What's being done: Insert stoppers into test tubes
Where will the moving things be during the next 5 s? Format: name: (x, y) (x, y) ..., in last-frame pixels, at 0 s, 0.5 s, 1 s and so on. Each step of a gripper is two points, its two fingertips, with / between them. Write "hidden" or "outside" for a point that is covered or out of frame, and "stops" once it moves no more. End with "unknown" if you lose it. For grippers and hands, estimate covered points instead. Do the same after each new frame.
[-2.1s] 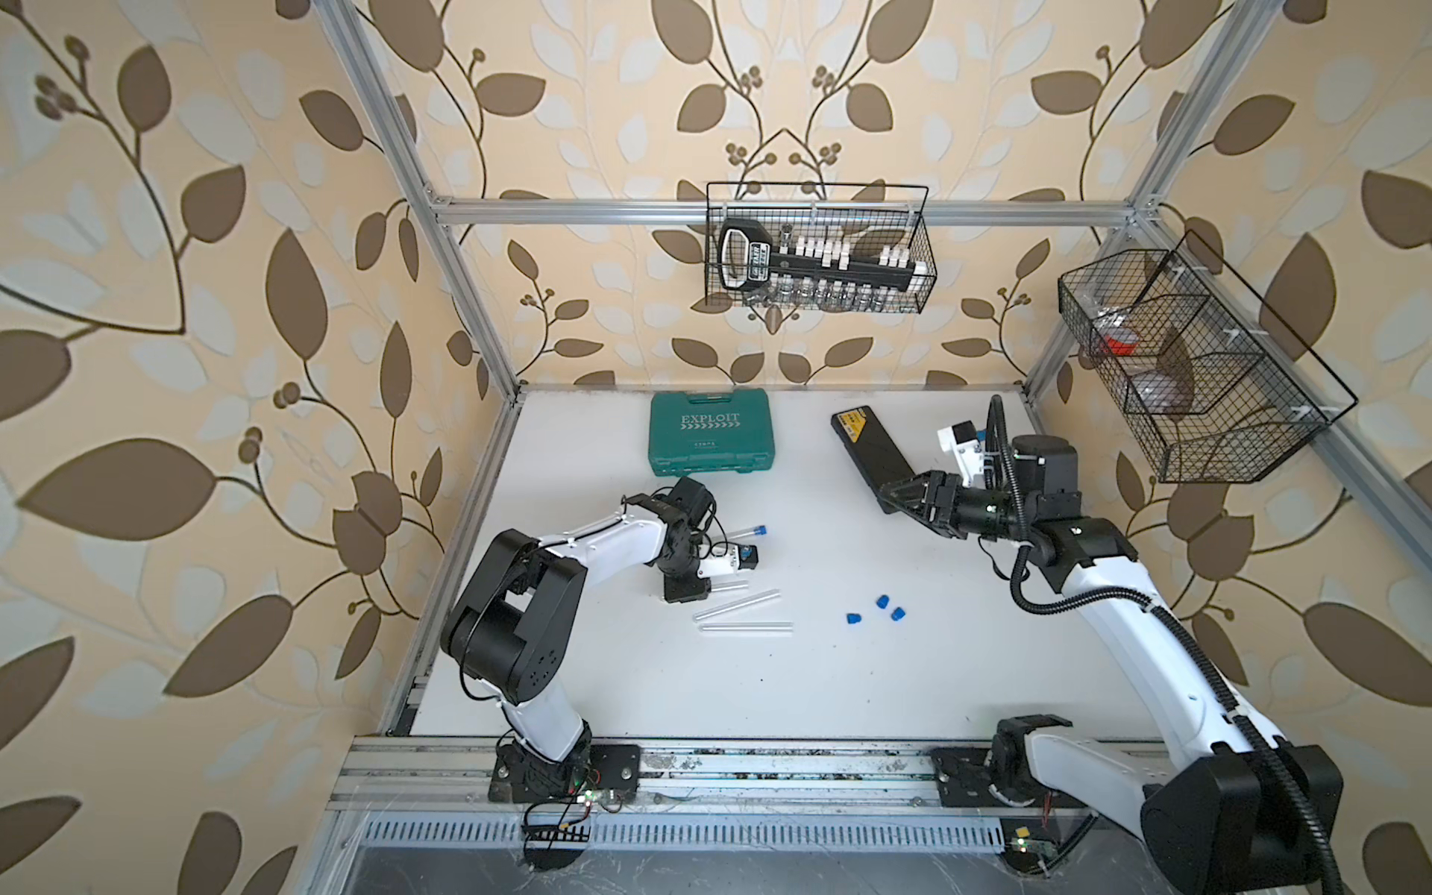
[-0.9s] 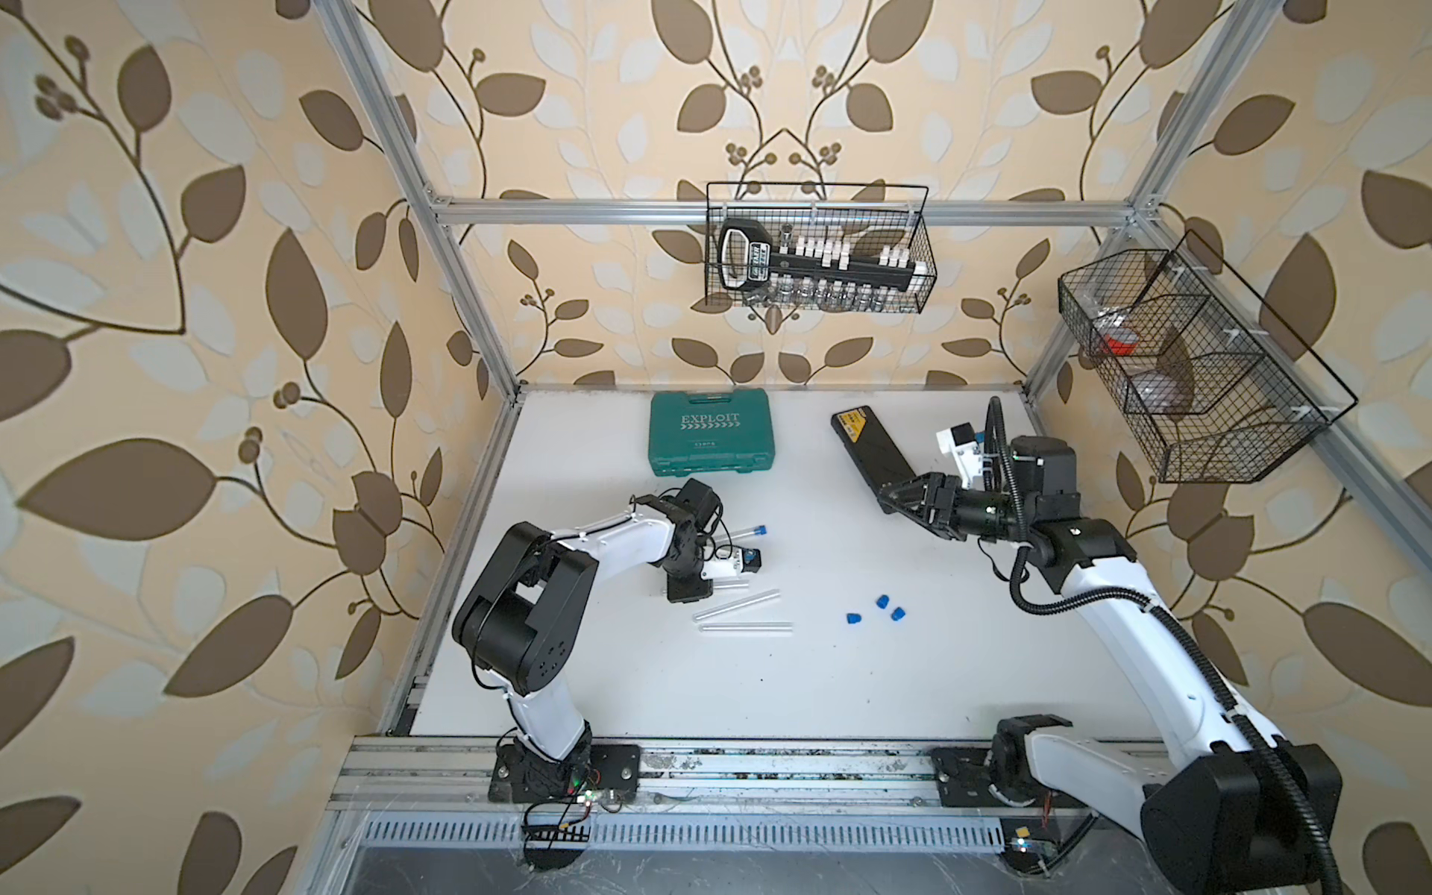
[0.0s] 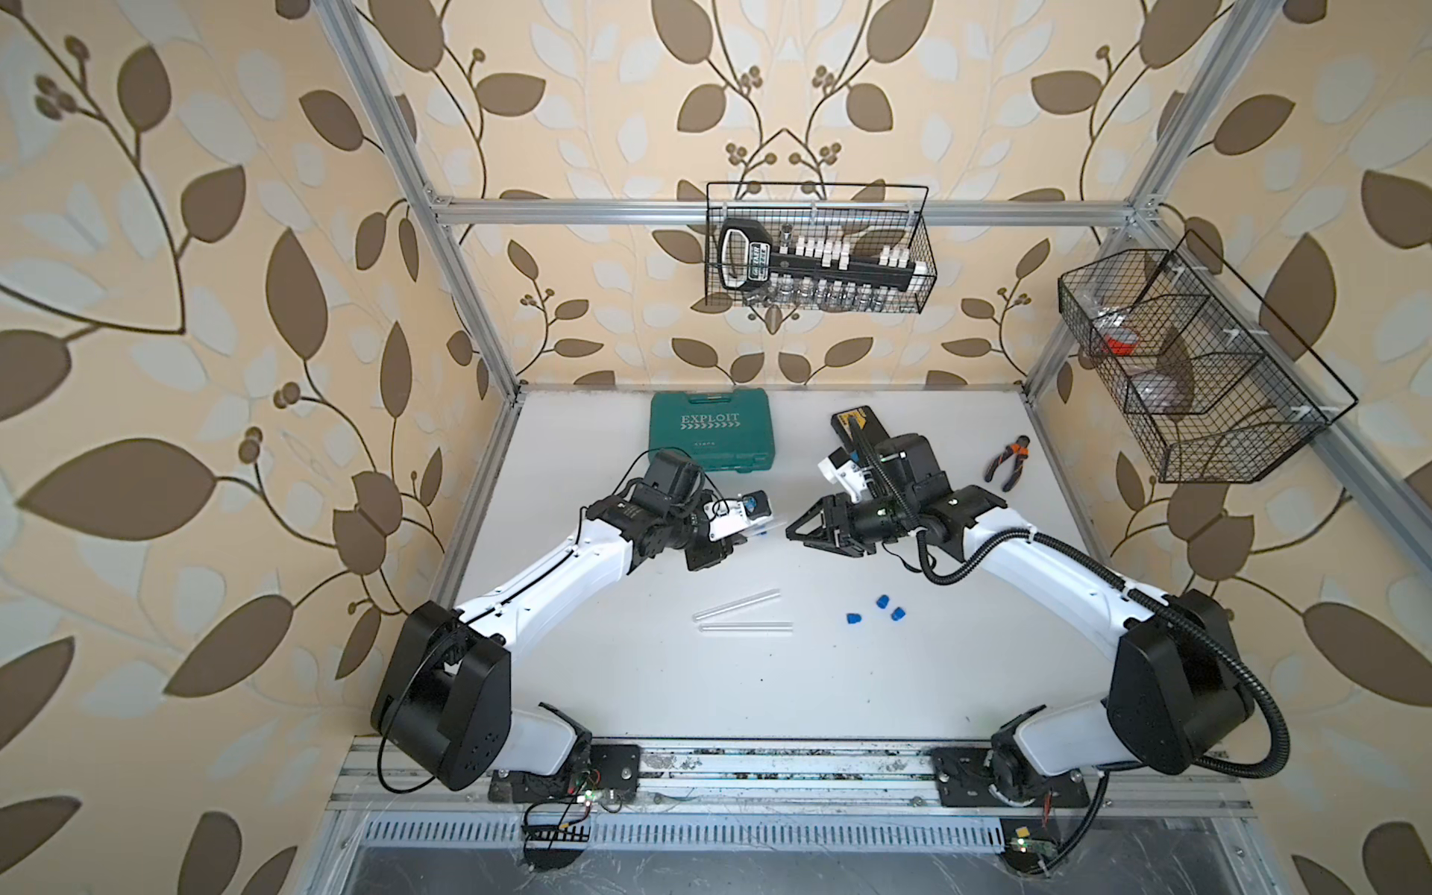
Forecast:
clear test tube: (734, 546) (736, 543) (738, 541) (738, 540) (738, 538) (737, 537) (733, 537) (729, 537) (712, 519) stops
robot's left gripper: (741, 533)/(742, 539) (746, 535)/(747, 542) (747, 534)/(748, 541) (744, 535)/(745, 542) (745, 527)/(748, 544) (749, 527)/(751, 542) (748, 530)/(749, 538) (743, 530)/(745, 538) (717, 504)/(722, 510) stops
robot's right gripper: (789, 532)/(804, 540) (770, 516)/(783, 524) (770, 522)/(779, 527) (770, 527)/(777, 531) (770, 527)/(773, 529) (775, 515)/(778, 517) (774, 516)/(777, 518) (784, 494)/(794, 502) (865, 484)/(884, 477) (868, 557)/(889, 559) (864, 588)/(885, 599)

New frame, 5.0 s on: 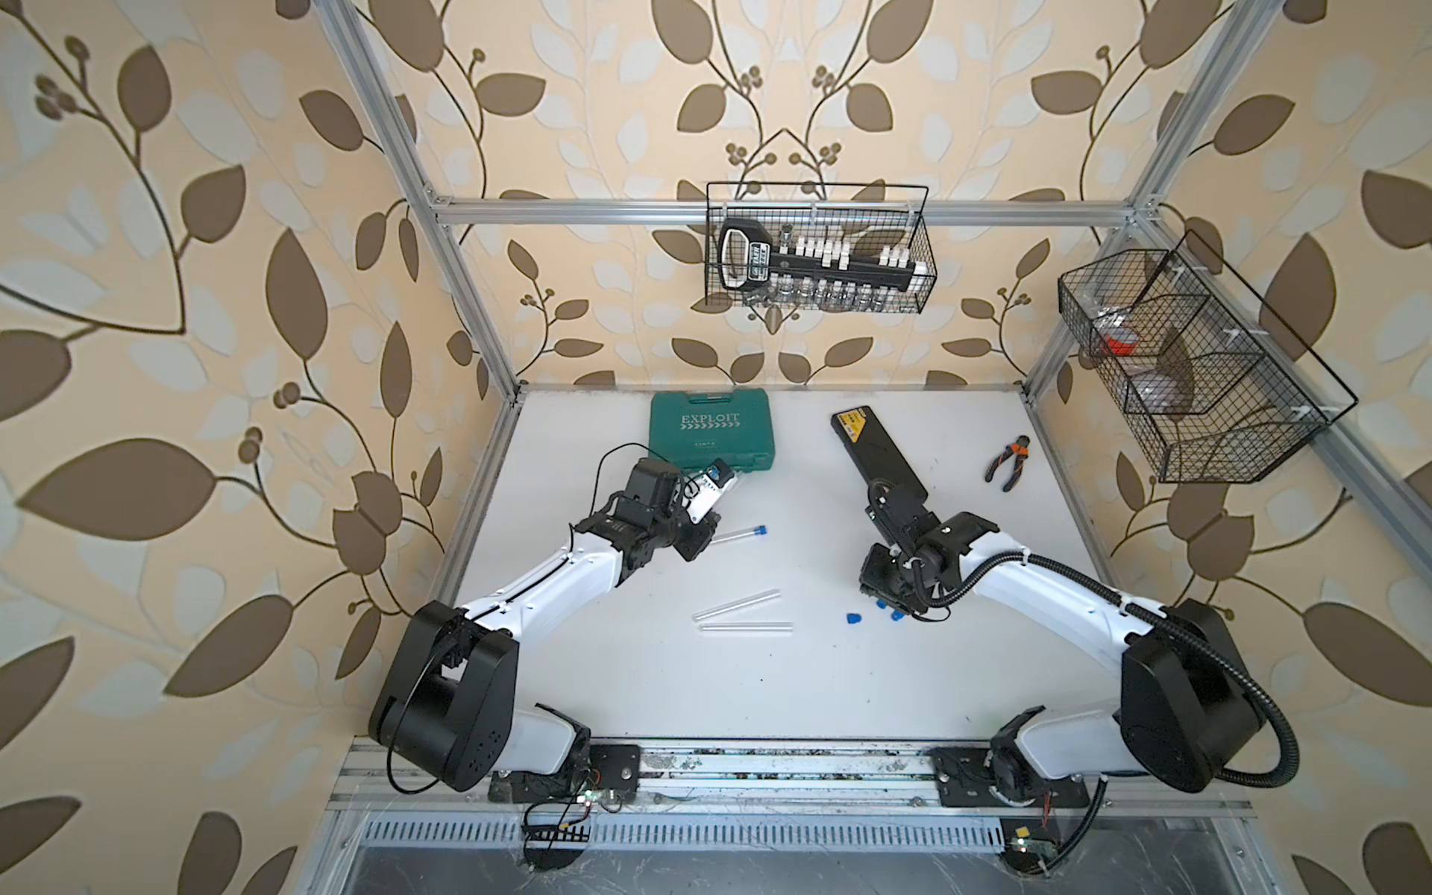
robot's right gripper: (864, 588)/(885, 599) (870, 594)/(889, 605) (870, 595)/(887, 604) (876, 597)/(891, 605) (879, 599)/(889, 606) (880, 600)/(885, 603) (860, 526)/(865, 526) (822, 572)/(824, 569) (820, 591)/(824, 582) stops

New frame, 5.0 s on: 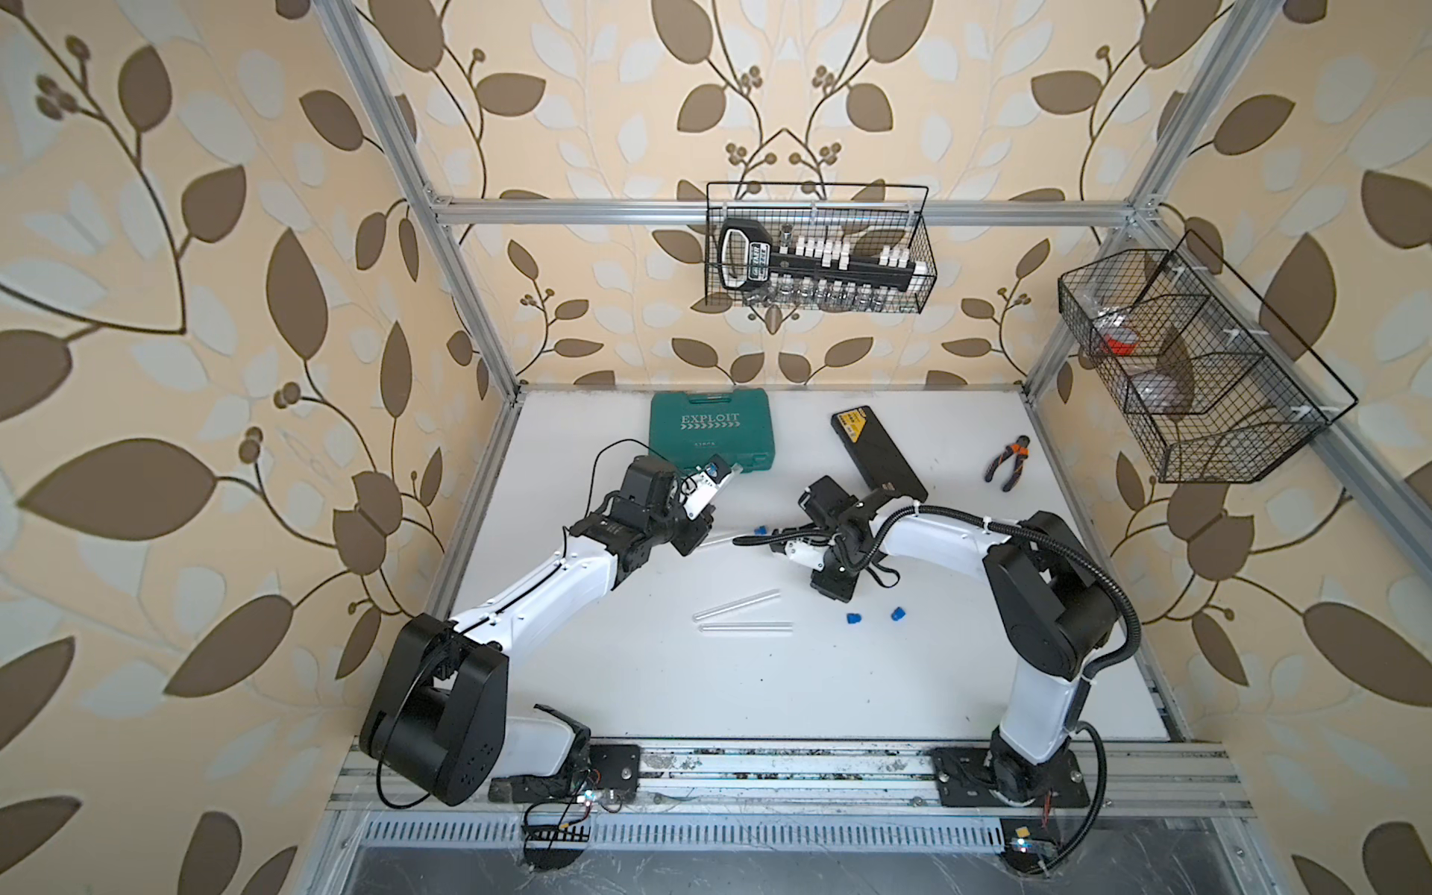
clear test tube: (703, 521) (703, 529) (711, 543) (725, 555) (733, 559) (735, 560) (739, 563) (743, 566) (743, 566) (739, 564) (756, 605)
blue stopper: hidden hidden (810, 558) (798, 571) (788, 578) (785, 580) (787, 581) (789, 583) (785, 582) (784, 582) (805, 628)
robot's left gripper: (706, 504)/(711, 509) (705, 515)/(709, 521) (715, 529)/(717, 537) (737, 552)/(736, 560) (739, 550)/(737, 558) (739, 550)/(737, 558) (740, 551)/(738, 558) (742, 552)/(740, 559) (738, 544)/(736, 550) (736, 544)/(733, 551) (768, 588)/(764, 595)
robot's right gripper: (823, 591)/(825, 586) (822, 587)/(824, 583) (818, 557)/(820, 553) (800, 584)/(801, 580) (790, 587)/(791, 584) (789, 587)/(790, 583) (790, 586)/(792, 583) (791, 590)/(792, 587) (785, 583)/(787, 580) (780, 581)/(782, 579) (758, 501)/(773, 483)

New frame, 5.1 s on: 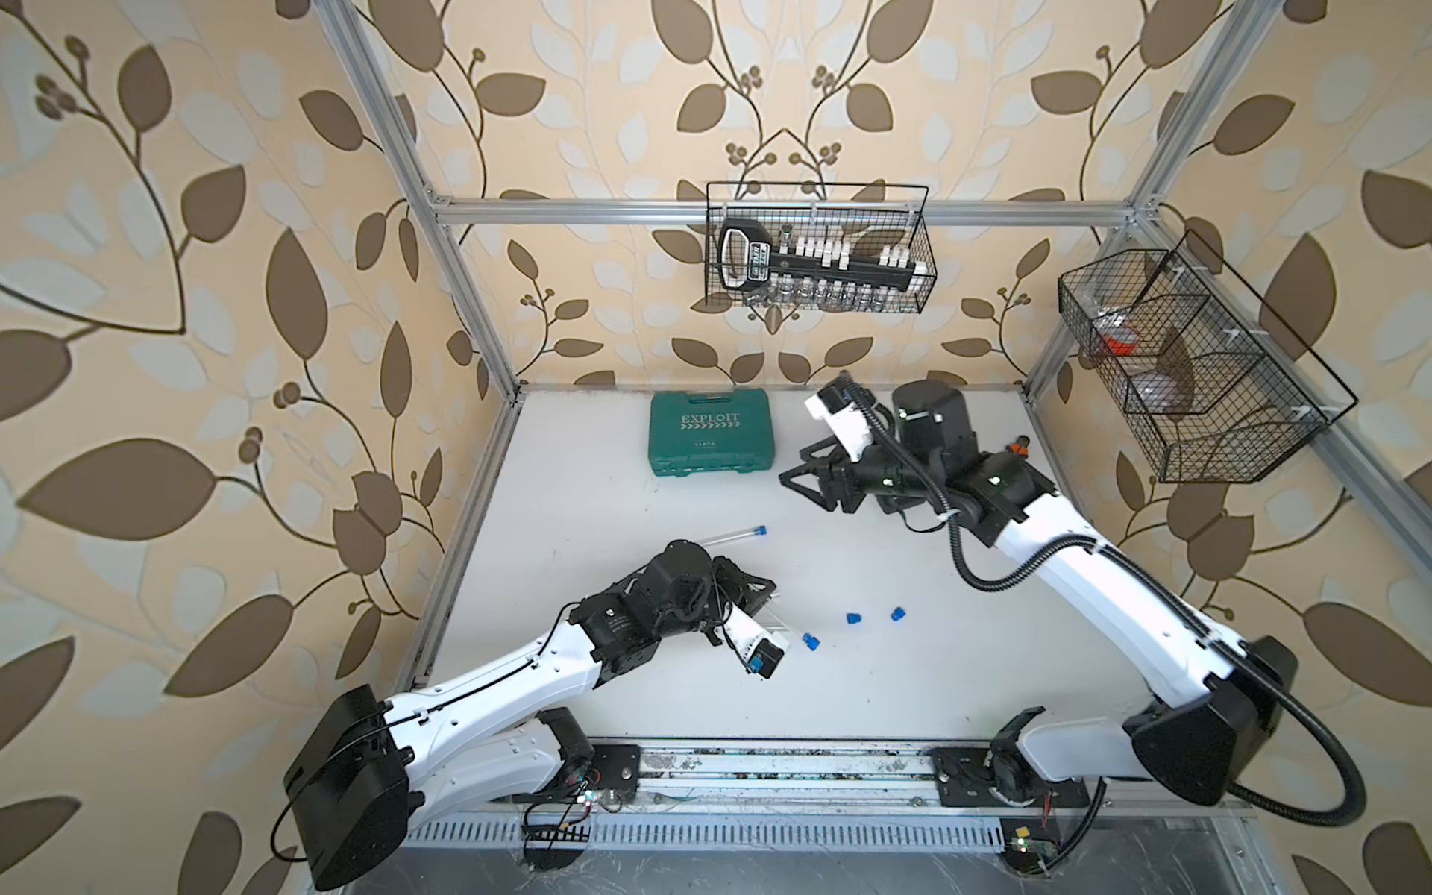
clear test tube: (761, 615) (765, 556) (765, 548) (765, 548) (771, 546) (776, 546) (781, 536) (783, 528) stops
blue stopper: (810, 640) (806, 537) (796, 507) (794, 506) (801, 507) (805, 506) (808, 494) (811, 485) stops
robot's left gripper: (770, 585)/(767, 592) (773, 541)/(777, 549) (781, 532)/(786, 539) (787, 530)/(791, 538) (793, 530)/(798, 539) (798, 524)/(802, 532) (804, 516)/(809, 524) (812, 514)/(816, 522) (812, 507)/(816, 515) stops
robot's right gripper: (780, 479)/(799, 458) (856, 472)/(863, 486) (818, 491)/(822, 512) (799, 499)/(802, 517) (798, 498)/(799, 513) (800, 494)/(800, 507) (803, 484)/(801, 496) (806, 479)/(803, 490) (809, 474)/(805, 485) stops

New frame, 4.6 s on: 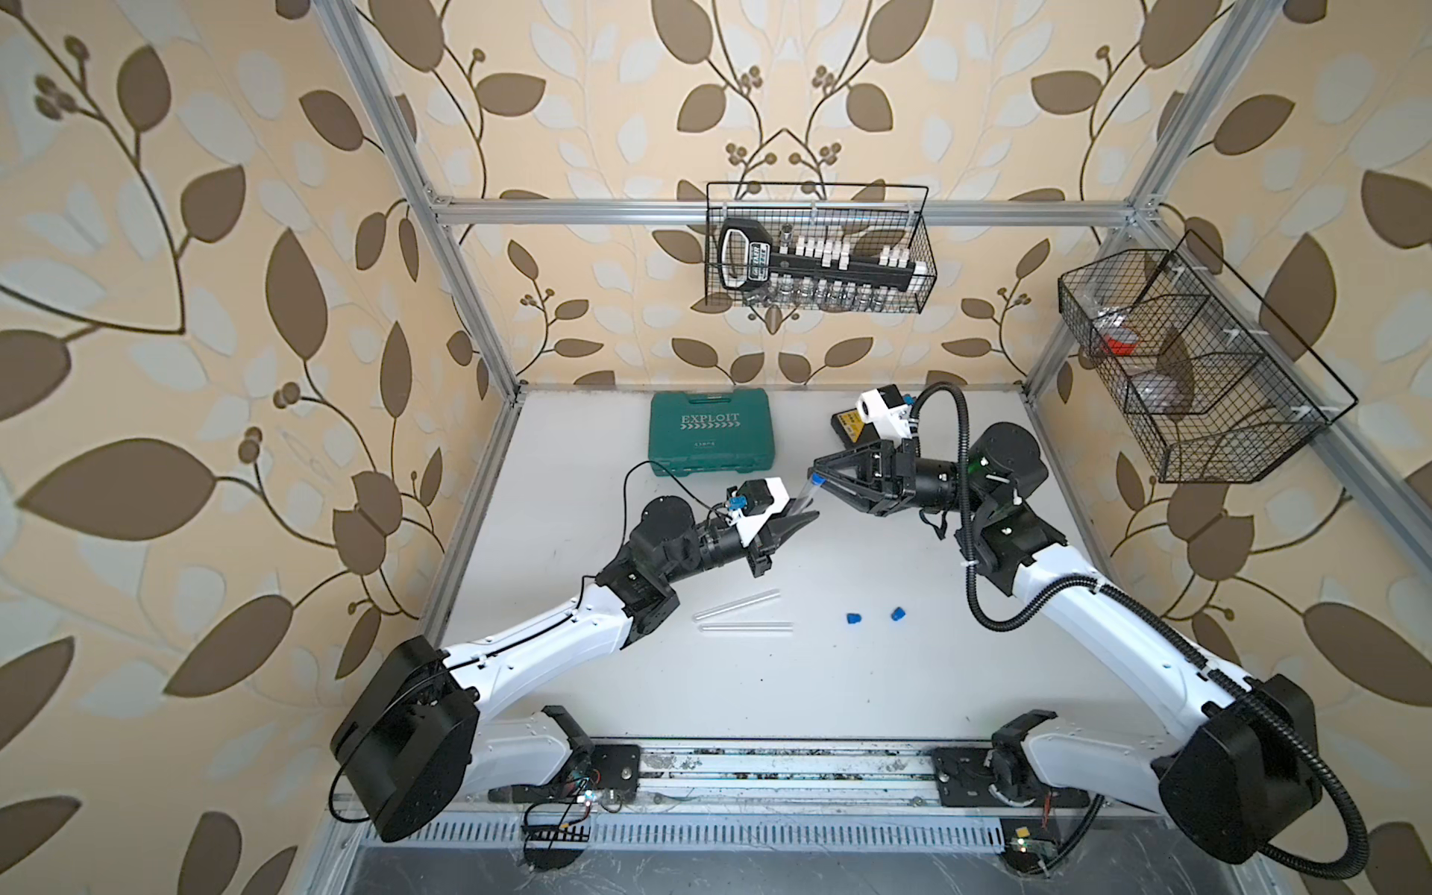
clear test tube: (785, 519) (784, 522) (779, 529) (776, 537) (763, 547) (742, 557) (732, 559) (732, 559) (732, 559) hidden hidden
blue stopper: (817, 477) (814, 481) (811, 490) (819, 508) (811, 528) (786, 541) (772, 546) (772, 546) (772, 546) hidden hidden
robot's left gripper: (814, 501)/(818, 510) (813, 503)/(817, 511) (809, 516)/(813, 524) (806, 510)/(809, 520) (777, 555)/(779, 563) (731, 561)/(733, 568) (723, 566)/(725, 572) (722, 560)/(725, 568) (726, 550)/(730, 561) (745, 540)/(749, 551) (746, 588)/(751, 603)
robot's right gripper: (811, 470)/(807, 478) (809, 471)/(806, 479) (803, 485)/(802, 493) (816, 486)/(818, 508) (877, 480)/(884, 502) (881, 515)/(898, 531) stops

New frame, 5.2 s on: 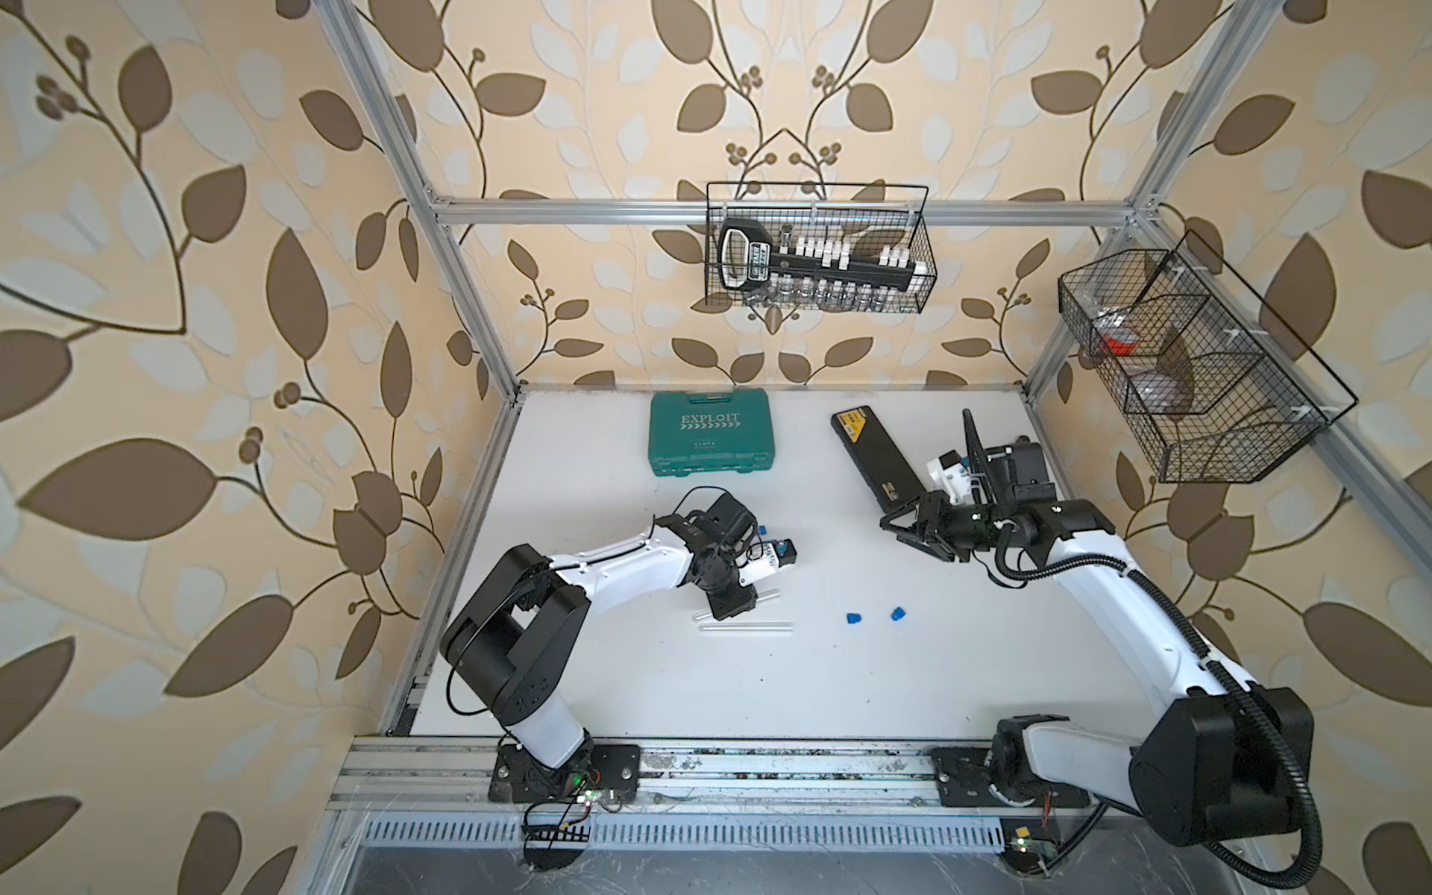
clear test tube: (736, 604) (736, 604) (736, 604) (736, 603) (744, 596) (760, 583) stops
robot's left gripper: (745, 593)/(751, 608) (741, 596)/(747, 612) (740, 598)/(745, 610) (739, 597)/(741, 603) (745, 584)/(746, 590) (773, 577)/(774, 584) (781, 575)/(782, 582) (782, 573)/(783, 580) (781, 571)/(783, 582) stops
robot's right gripper: (882, 522)/(897, 535) (881, 522)/(895, 535) (880, 522)/(894, 535) (880, 522)/(894, 535) (877, 524)/(892, 537) (820, 555)/(839, 566) (802, 565)/(814, 572) stops

